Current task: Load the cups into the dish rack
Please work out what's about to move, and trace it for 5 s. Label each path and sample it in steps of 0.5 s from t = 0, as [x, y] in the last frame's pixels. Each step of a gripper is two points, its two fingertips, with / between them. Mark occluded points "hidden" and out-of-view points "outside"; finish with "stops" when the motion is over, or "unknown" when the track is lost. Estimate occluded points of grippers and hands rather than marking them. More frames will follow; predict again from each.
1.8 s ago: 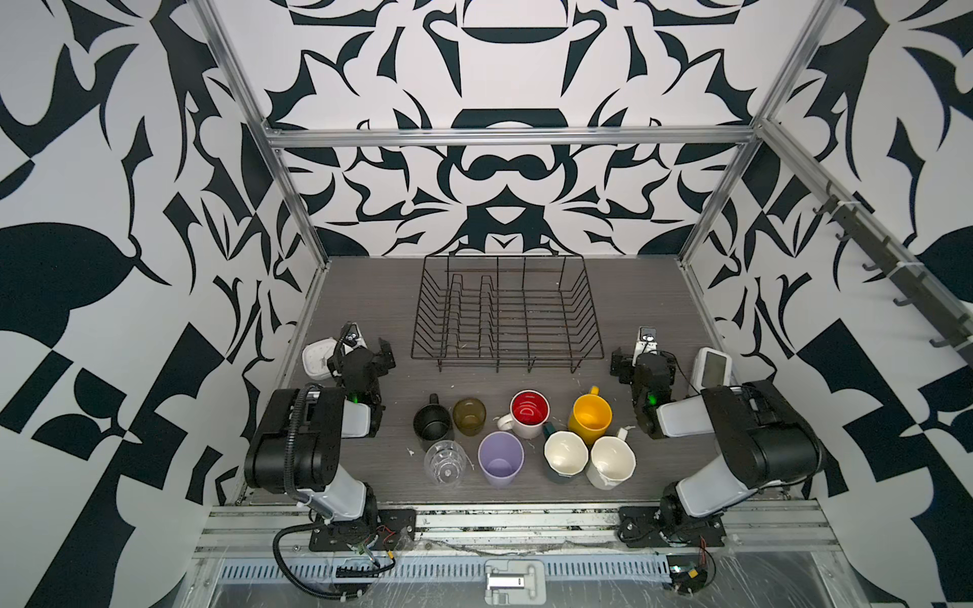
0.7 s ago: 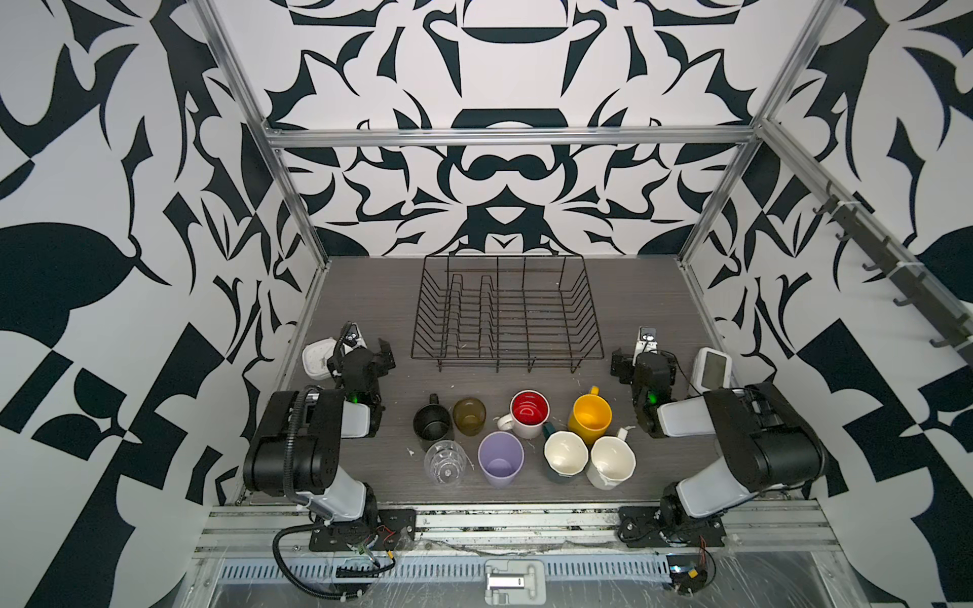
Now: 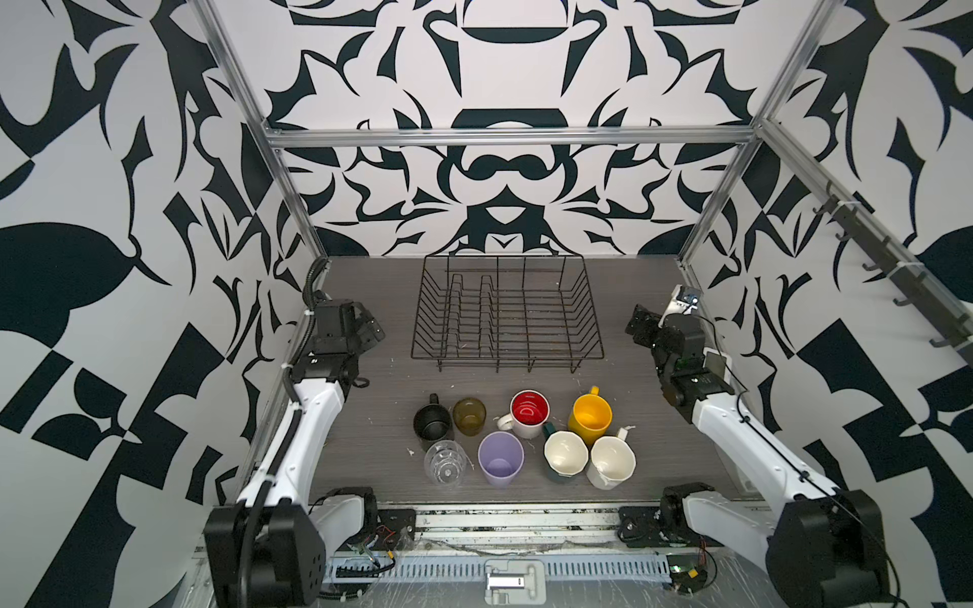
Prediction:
black mug: [433, 421] [433, 421] [433, 421] [433, 421] [434, 420] [435, 417] [434, 418] [424, 393] [432, 337] [456, 304] [469, 297]
robot's left gripper: [333, 341]/[368, 321] [378, 372]/[401, 355] [405, 416]/[427, 400] [406, 424]/[427, 410] [413, 427]/[431, 416] [416, 427]/[428, 420] [414, 427]/[418, 425] [398, 407]/[402, 405] [417, 343]/[421, 343] [439, 296]/[441, 296] [457, 297]/[458, 297]
robot's right gripper: [638, 306]/[675, 319] [623, 308]/[654, 316] [618, 309]/[648, 316] [618, 311]/[648, 318] [617, 311]/[647, 318] [617, 311]/[646, 318] [617, 311]/[646, 318] [615, 310]/[645, 317] [598, 289]/[622, 292] [568, 285]/[576, 281] [532, 282]/[534, 277]

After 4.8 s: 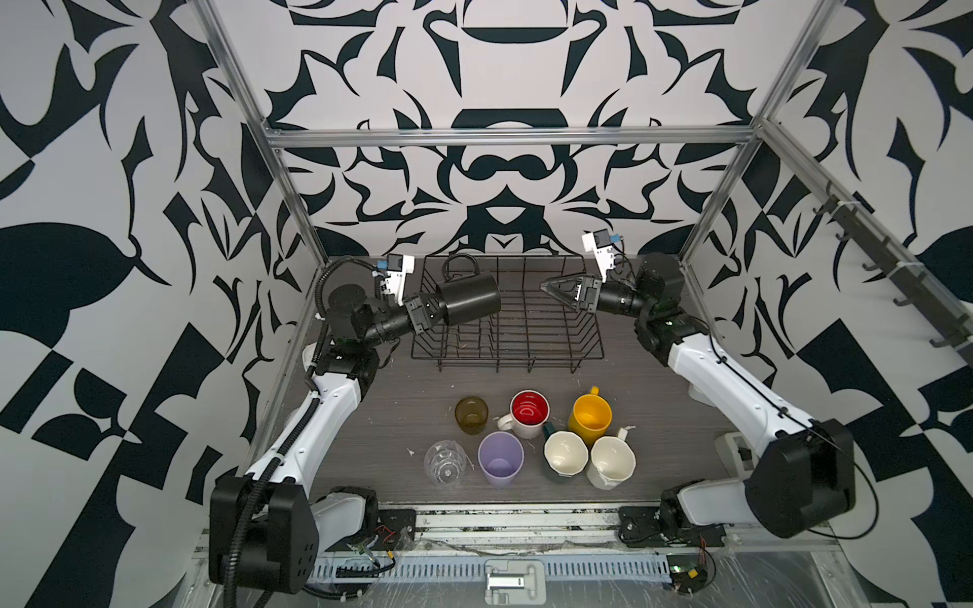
black mug: [468, 296] [471, 298] [473, 299] [474, 299] [476, 296] [476, 297] [477, 299] [478, 299] [481, 299] [510, 287] [543, 280]
robot's left gripper: [455, 296]/[456, 296] [460, 296]/[461, 296] [461, 297]/[462, 297] [465, 299]/[465, 300] [467, 296]/[467, 296] [469, 298]/[469, 298] [473, 301]/[473, 301] [472, 300]/[473, 300] [473, 297]/[474, 297] [465, 293]/[471, 296] [408, 283]/[438, 280]
robot's right gripper: [541, 286]/[545, 283] [515, 283]/[515, 277] [493, 293]/[493, 285] [480, 299]/[481, 290] [470, 307]/[471, 295] [469, 306]/[470, 292] [470, 305]/[469, 292] [469, 304]/[469, 292] [470, 299]/[473, 289] [498, 278]/[505, 274] [540, 279]/[566, 277]

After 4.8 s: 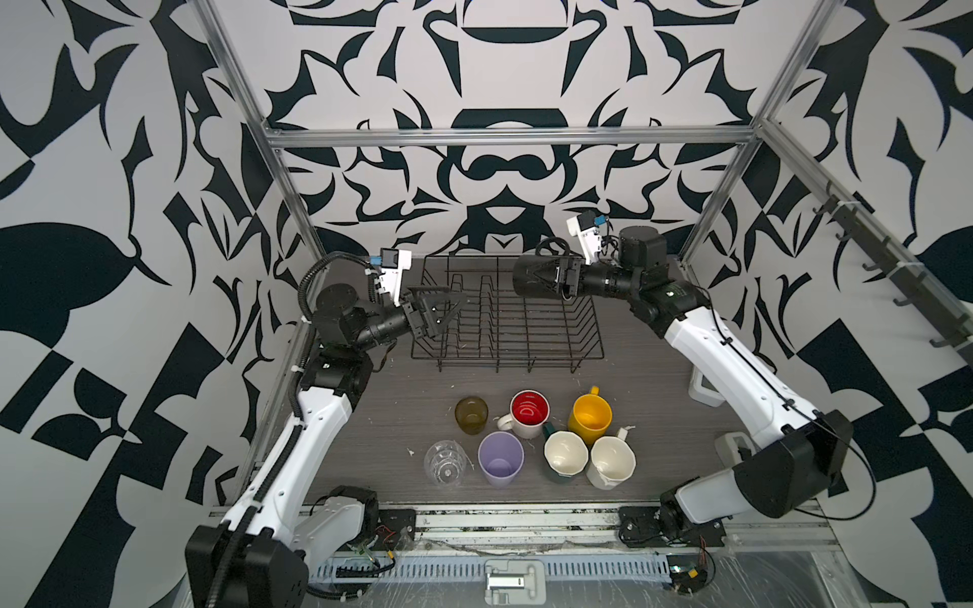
black mug: [538, 277] [548, 283] [558, 290] stops
robot's left gripper: [449, 289]/[465, 297] [374, 295]/[409, 284] [353, 299]/[392, 288] [346, 301]/[388, 292] stops
robot's right gripper: [526, 272]/[543, 271] [547, 285]/[576, 281] [542, 292]/[571, 286] [545, 301]/[573, 294] [549, 301]/[577, 296] [548, 296]/[576, 292] [545, 296]/[572, 292] [544, 296]/[571, 293] [541, 292]/[571, 288] [543, 283]/[573, 279] [547, 272]/[579, 267]

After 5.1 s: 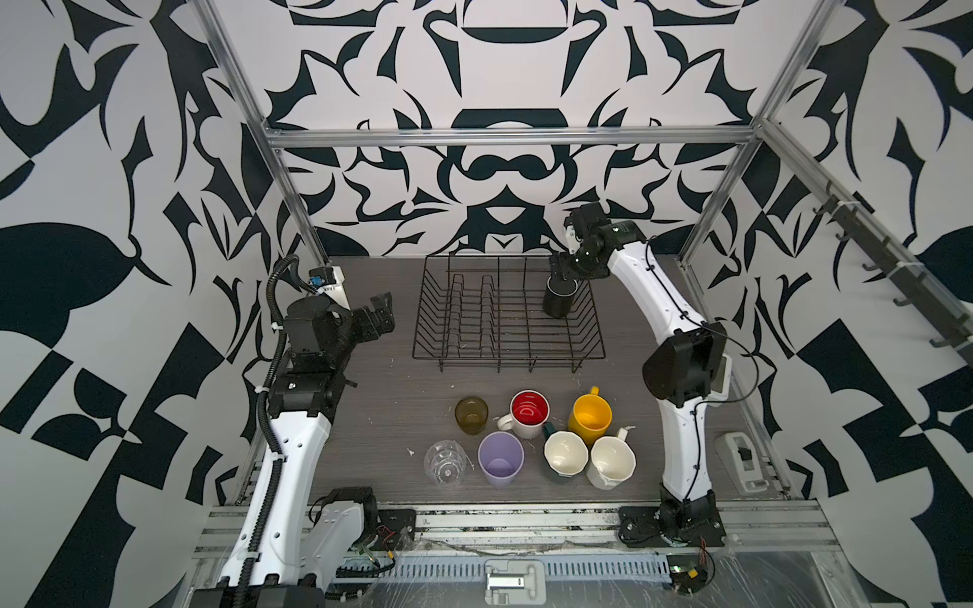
white mug: [611, 461] [611, 461] [611, 461] [611, 461] [611, 461] [611, 460] [610, 459] [610, 458] [622, 440] [626, 388] [579, 339]
robot's right gripper: [550, 276]/[583, 272] [565, 301]/[598, 296] [597, 342]/[630, 338] [619, 411]/[645, 408] [629, 451]/[653, 449] [620, 459]/[640, 458] [617, 459]/[632, 459] [625, 461]/[628, 461] [641, 445]/[645, 444] [655, 390]/[660, 390] [590, 339]/[593, 338]

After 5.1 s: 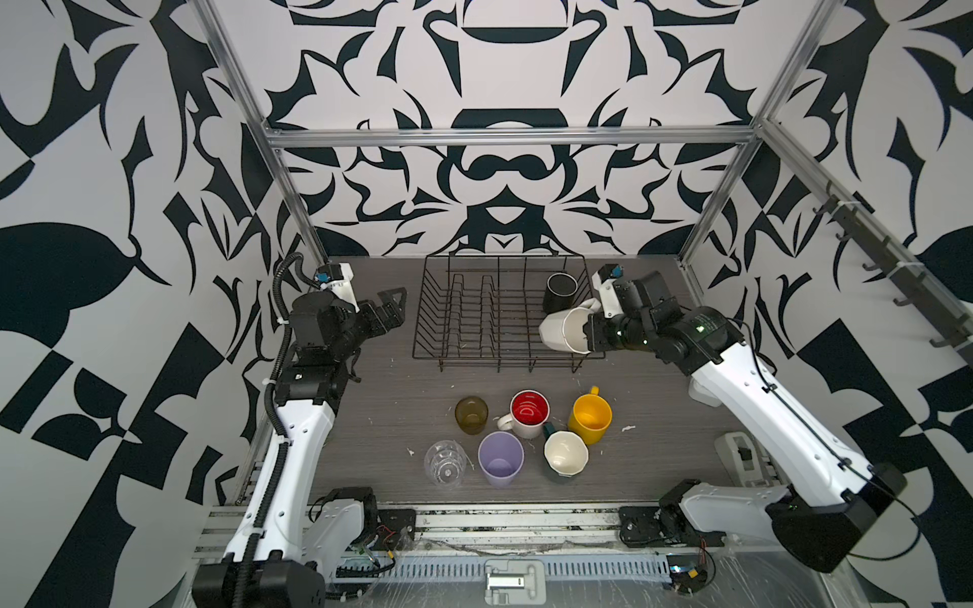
white mug: [567, 330] [537, 302] [516, 309] [501, 318] [491, 324] [480, 332] [476, 329] stops
robot's left gripper: [369, 302]/[404, 291] [398, 298]/[422, 292] [422, 307]/[434, 304] [448, 312]/[455, 318] [464, 318]/[468, 329] [476, 325]/[478, 339] [485, 330]/[484, 345] stops
robot's right gripper: [585, 329]/[588, 328] [551, 302]/[553, 302] [524, 306]/[526, 305] [513, 311]/[514, 309] [497, 320]/[497, 318] [487, 324]/[488, 323] stops

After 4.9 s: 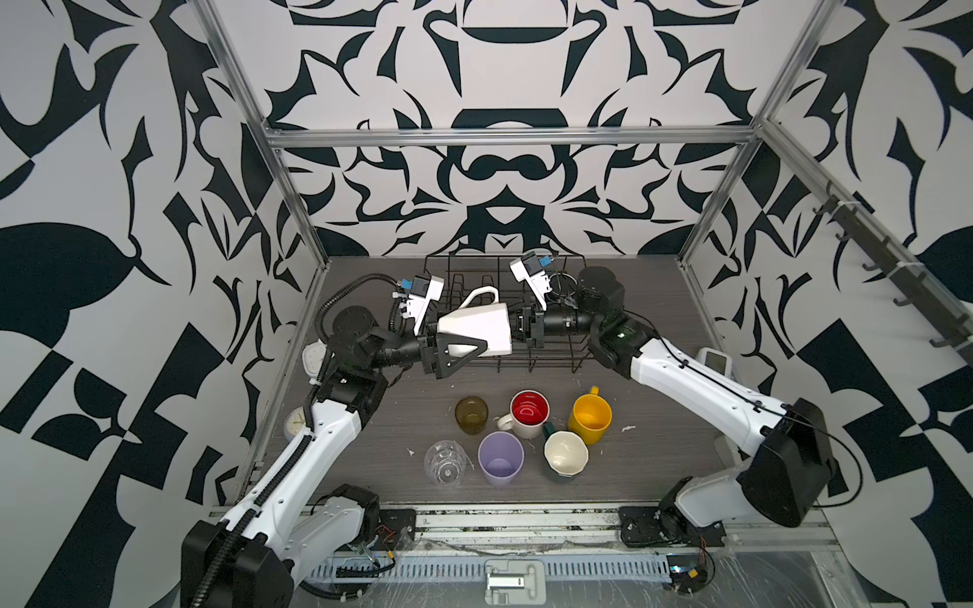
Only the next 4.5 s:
white mug: [474, 327] [476, 324] [476, 324] [474, 322] [470, 313] [470, 292] [476, 281] [493, 275] [515, 277] [521, 286]
robot's left gripper: [482, 323]/[487, 344] [483, 322]/[486, 341] [483, 322]/[486, 341] [481, 322]/[485, 340] [472, 314]/[479, 330] [468, 299]/[479, 308] [465, 286]/[486, 281] [477, 281]/[505, 276] [501, 278]/[532, 277] [504, 290]/[535, 291]
robot's right gripper: [481, 324]/[481, 322] [482, 322]/[482, 321] [482, 322]/[482, 321] [482, 322]/[483, 321] [490, 309]/[491, 306] [543, 291]/[552, 290] [584, 302]/[609, 303] [589, 306]/[619, 308] [592, 313]/[622, 314] [591, 328]/[621, 329]

